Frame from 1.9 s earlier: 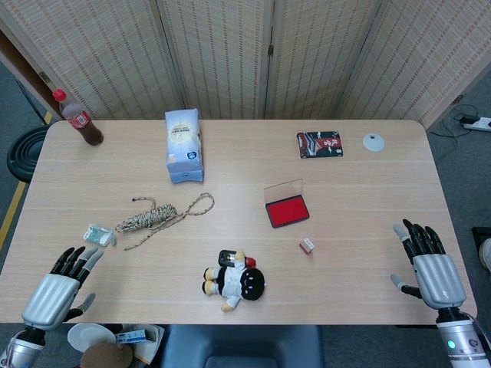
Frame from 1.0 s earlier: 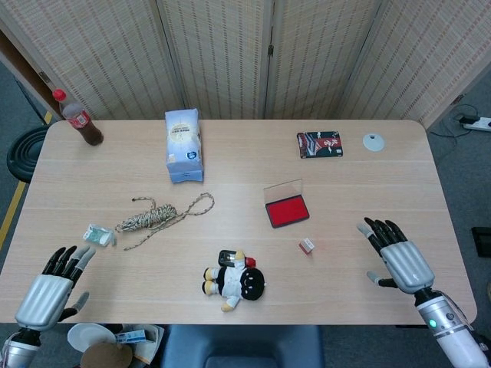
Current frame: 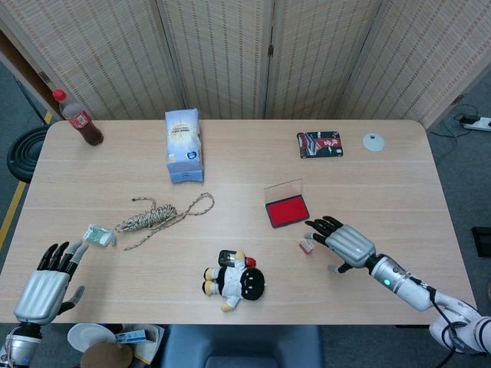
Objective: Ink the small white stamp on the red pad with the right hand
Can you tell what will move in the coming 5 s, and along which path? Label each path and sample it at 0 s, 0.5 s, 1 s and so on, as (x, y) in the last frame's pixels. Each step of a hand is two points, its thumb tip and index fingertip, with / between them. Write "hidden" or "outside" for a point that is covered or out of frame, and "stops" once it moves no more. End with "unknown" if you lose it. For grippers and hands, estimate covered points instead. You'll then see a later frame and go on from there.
small white stamp: (307, 246) (307, 246) (307, 246) (307, 246) (307, 246) (308, 247) (305, 245) (307, 232) (307, 227) (301, 225) (294, 216)
left robot hand: (82, 287)/(87, 244) (82, 287)/(87, 243) (81, 287)/(84, 243) (79, 287)/(82, 243) (77, 287)/(80, 243) (77, 288)/(79, 243) (77, 288)/(79, 244) (76, 289)/(78, 244) (75, 289)/(77, 244) (73, 289)/(75, 243) (72, 288)/(72, 241)
right robot hand: (329, 267)/(305, 236) (322, 258)/(301, 230) (318, 255)/(298, 231) (316, 255)/(298, 232) (315, 253)/(299, 233) (313, 253)/(302, 238) (310, 251)/(301, 236) (312, 238)/(304, 223) (310, 234)/(304, 218) (304, 232)/(299, 216) (297, 223)/(292, 207)

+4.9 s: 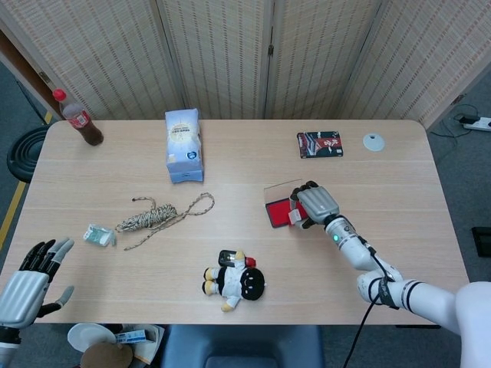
small white stamp: (295, 217) (291, 214) (290, 214) (290, 214) (288, 213) (288, 213) (298, 228) (307, 240) (309, 244) stops
right robot hand: (298, 224)/(293, 208) (294, 221)/(289, 205) (293, 221)/(288, 206) (292, 221)/(287, 206) (291, 220)/(286, 205) (290, 220)/(286, 205) (301, 235)/(295, 219) (310, 247)/(304, 232) (313, 251)/(307, 236) (314, 252)/(308, 236) (316, 255)/(300, 224)

